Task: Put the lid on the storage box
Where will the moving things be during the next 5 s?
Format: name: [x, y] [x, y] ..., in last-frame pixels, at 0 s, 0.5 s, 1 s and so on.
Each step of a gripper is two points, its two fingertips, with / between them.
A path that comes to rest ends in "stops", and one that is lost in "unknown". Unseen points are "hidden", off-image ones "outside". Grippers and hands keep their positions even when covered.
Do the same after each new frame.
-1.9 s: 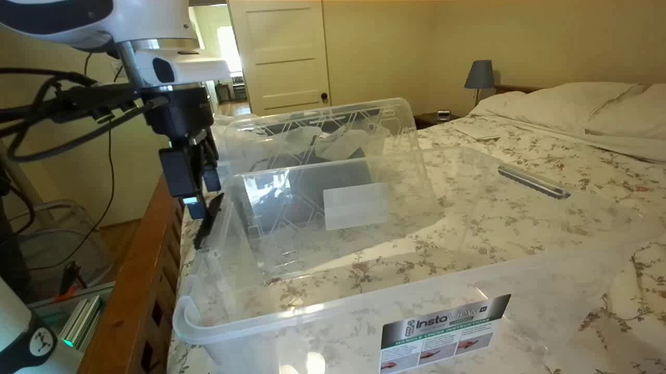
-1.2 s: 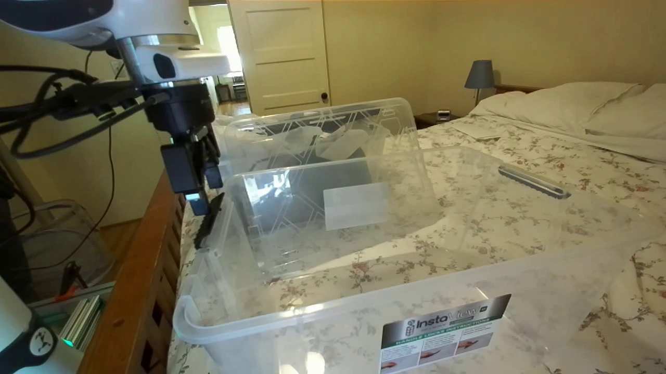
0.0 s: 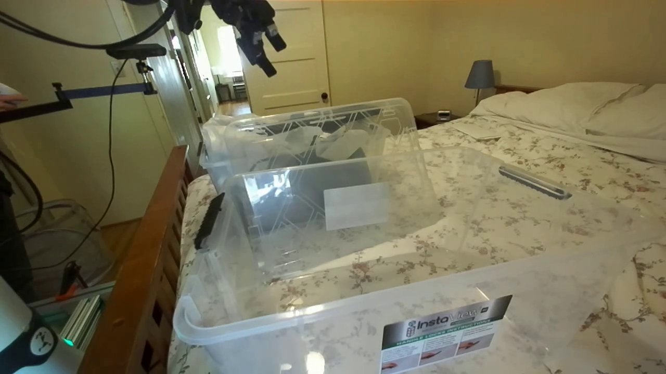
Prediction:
clear plastic lid: [335, 178] [335, 178] [335, 178] [335, 178] [335, 176] [334, 175] [334, 173] [346, 110] [343, 71] [339, 34] [335, 2]
gripper: [284, 49]/[275, 73] [300, 60]/[286, 82] [292, 75]/[277, 92] [323, 84]/[306, 100] [337, 105]/[320, 118] [335, 121]/[326, 126] [336, 115]/[332, 118] [334, 52]/[330, 58] outside outside outside

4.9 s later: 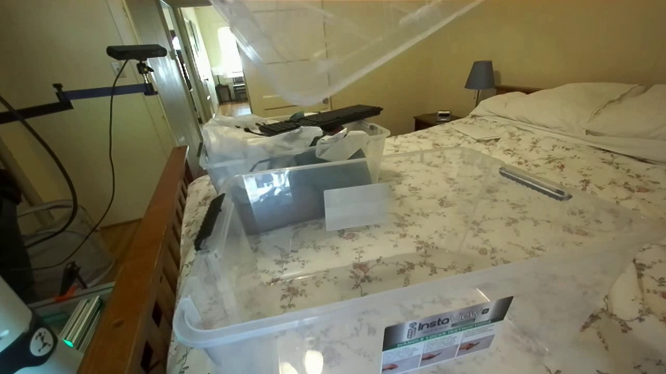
clear plastic lid: [335, 2] hidden hidden [353, 31] [369, 64] [379, 83] [394, 125] [375, 148] [345, 166] [337, 179] [338, 152]
gripper: outside outside outside outside outside/[360, 1] [367, 1]/[366, 16] [385, 44]/[383, 57] [375, 58]/[374, 72] [342, 79]/[340, 91] [343, 97]/[341, 108] [330, 69]/[330, 83]

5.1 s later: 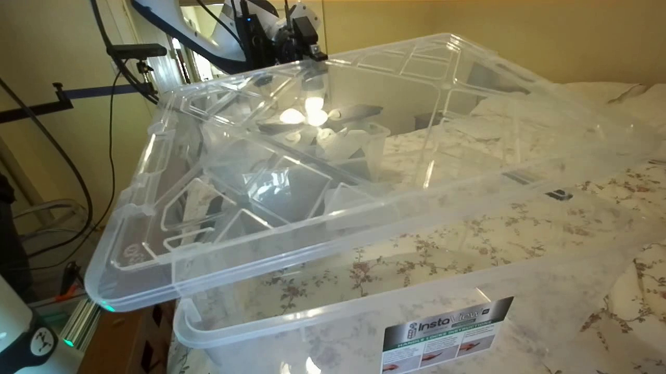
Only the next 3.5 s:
clear plastic lid: [339, 142] [353, 155] [367, 168] [378, 174] [390, 194] [403, 196] [404, 201] [399, 208]
gripper: [323, 59]/[325, 73] [351, 79]/[352, 92] [365, 103]/[364, 116] [367, 113]/[365, 124] [378, 138]/[375, 147] [388, 138]/[384, 147] [394, 133]/[386, 151] [375, 84]/[362, 120]

